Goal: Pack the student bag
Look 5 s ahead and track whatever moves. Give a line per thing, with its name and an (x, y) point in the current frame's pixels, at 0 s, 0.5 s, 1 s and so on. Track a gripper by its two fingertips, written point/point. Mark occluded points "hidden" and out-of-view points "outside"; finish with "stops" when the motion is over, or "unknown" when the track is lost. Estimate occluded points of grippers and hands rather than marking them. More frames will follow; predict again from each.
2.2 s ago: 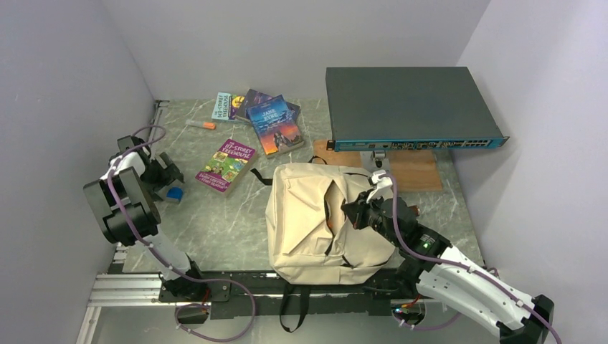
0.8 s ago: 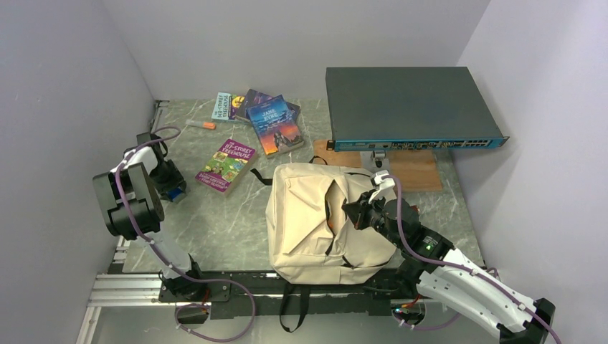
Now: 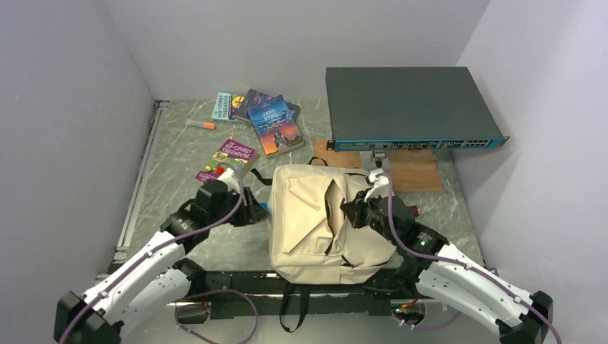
small blue block: (262, 207) (323, 208) (341, 202) (338, 216) (335, 224) (334, 224) (331, 220) (327, 218) (327, 220) (326, 220) (322, 216)
robot's left gripper: (258, 215)/(269, 213) (329, 208)/(338, 213) (337, 202)/(348, 208) (328, 200)/(347, 210) (314, 191)/(335, 201) (321, 210)/(329, 213) (321, 203)/(321, 203) (313, 202)/(313, 202) (323, 205)/(323, 205) (315, 203)/(315, 203) (311, 196)/(311, 196)
robot's right gripper: (342, 205)/(342, 205) (341, 204)/(341, 203) (343, 204)/(343, 204) (343, 204)/(343, 204) (343, 204)/(344, 204) (343, 205)/(343, 205) (340, 200)/(340, 200) (340, 196)/(341, 195) (335, 199)/(335, 198) (337, 199)/(338, 199) (333, 194)/(333, 194)

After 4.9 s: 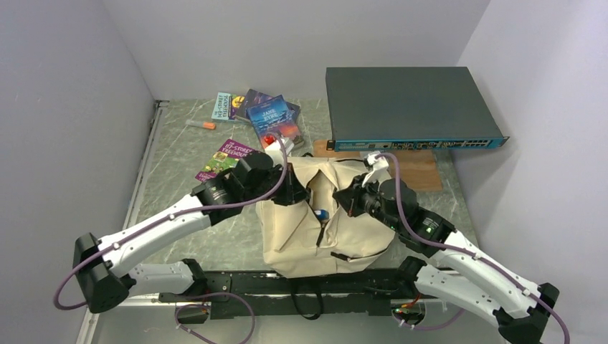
robot's left gripper: (309, 194)/(309, 194) (310, 197)/(310, 197) (308, 204)/(308, 204) (310, 201)/(310, 201) (311, 204)/(311, 204) (310, 204)/(310, 204) (310, 204)/(310, 204) (310, 204)/(310, 204) (310, 204)/(310, 204) (310, 204)/(310, 204) (274, 189)/(295, 188)
robot's right gripper: (334, 193)/(335, 193) (337, 197)/(337, 196) (333, 198)/(333, 198) (335, 197)/(335, 197) (341, 194)/(349, 191) (316, 219)/(319, 216) (318, 221)/(319, 221) (319, 211)/(319, 211) (326, 191)/(328, 190) (332, 198)/(345, 194) (335, 200)/(336, 200)

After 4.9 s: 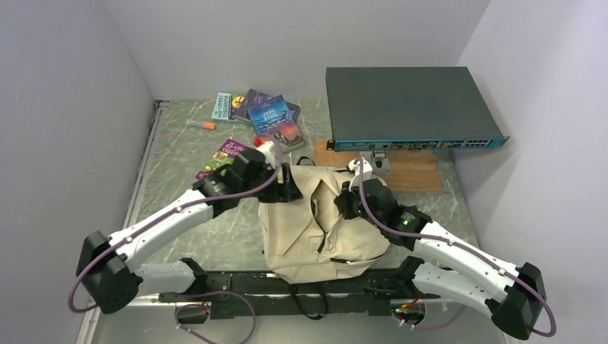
marker with orange cap: (200, 124) (200, 124) (200, 124) (200, 124) (200, 126) (197, 136) (189, 150) (188, 155) (188, 157) (235, 161) (292, 205)
robot's left gripper: (283, 195)/(301, 195) (211, 165)/(229, 145) (196, 130)/(204, 109) (201, 111)/(204, 95) (204, 119)/(207, 100) (202, 135)/(209, 116) (187, 151)/(203, 135) (183, 163)/(198, 150) (189, 163)/(192, 160) (234, 159)/(239, 158) (293, 222)/(297, 223)

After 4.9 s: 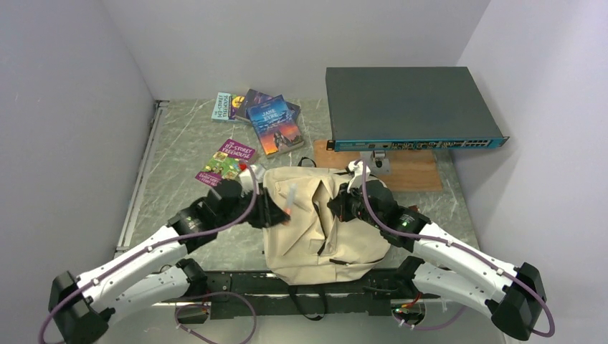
marker with orange cap: (289, 204) (318, 212) (328, 214) (326, 214) (325, 216) (325, 220) hidden hidden hidden hidden hidden
robot's left gripper: (285, 216)/(289, 216) (325, 227)/(329, 226) (327, 227)/(330, 224) (319, 214)/(330, 210) (310, 222)/(325, 221) (324, 248)/(328, 250) (317, 243)/(326, 248) (322, 247)/(327, 250) (325, 251)/(328, 252) stops

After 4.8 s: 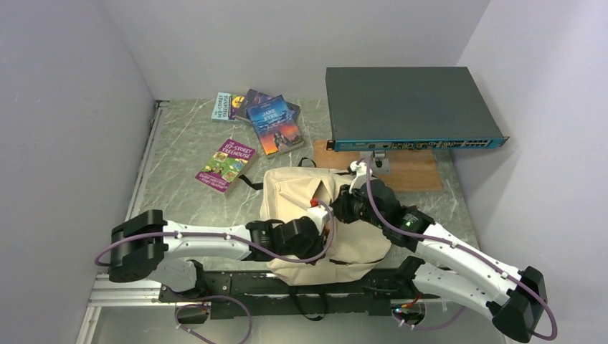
beige backpack: (325, 225) (325, 225) (325, 225) (322, 224) (321, 224) (318, 223) (315, 223) (314, 225) (314, 225) (312, 224) (304, 224)
robot's left gripper: (324, 255)/(324, 255) (324, 251)/(324, 251) (327, 252)/(327, 252) (321, 245)/(321, 245) (319, 246)/(319, 246) (317, 243)/(317, 243) (311, 215)/(311, 215) (316, 172)/(316, 172) (293, 185)/(310, 183) (309, 218)/(327, 222) (291, 209)/(291, 209)
robot's right gripper: (329, 207)/(332, 206) (330, 227)/(339, 224) (324, 243)/(335, 238) (318, 240)/(332, 234) (315, 243)/(327, 234) (314, 240)/(323, 233) (313, 236)/(313, 236) (314, 239)/(314, 239) (318, 235)/(332, 228) (337, 229)/(353, 226) (314, 250)/(326, 239)

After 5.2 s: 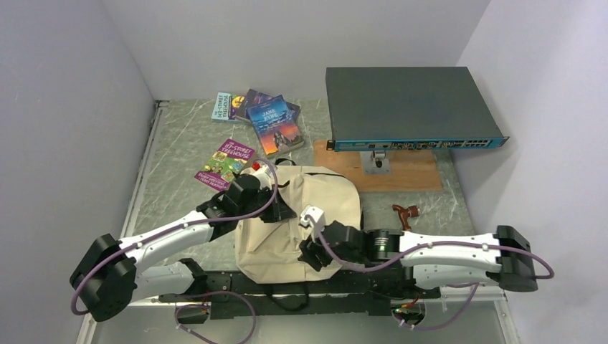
beige backpack: (297, 224) (297, 224) (296, 223) (295, 223) (289, 227) (281, 234) (276, 235) (270, 233) (264, 232) stops
robot's left gripper: (295, 214)/(295, 214) (294, 214)/(294, 214) (293, 214)/(293, 214) (292, 214)/(292, 214) (280, 213)/(280, 213) (269, 219)/(276, 221) (299, 235)/(316, 252) (302, 236)/(319, 251) (297, 246)/(297, 246) (284, 257)/(284, 257) (284, 257)/(284, 257)
robot's right gripper: (301, 257)/(309, 243) (298, 264)/(305, 252) (300, 253)/(305, 248) (303, 255)/(304, 253) (329, 235)/(329, 235) (332, 232)/(332, 232) (322, 217)/(323, 217) (321, 214)/(321, 214) (355, 192)/(355, 192) (333, 198)/(337, 196) (321, 240)/(328, 232)

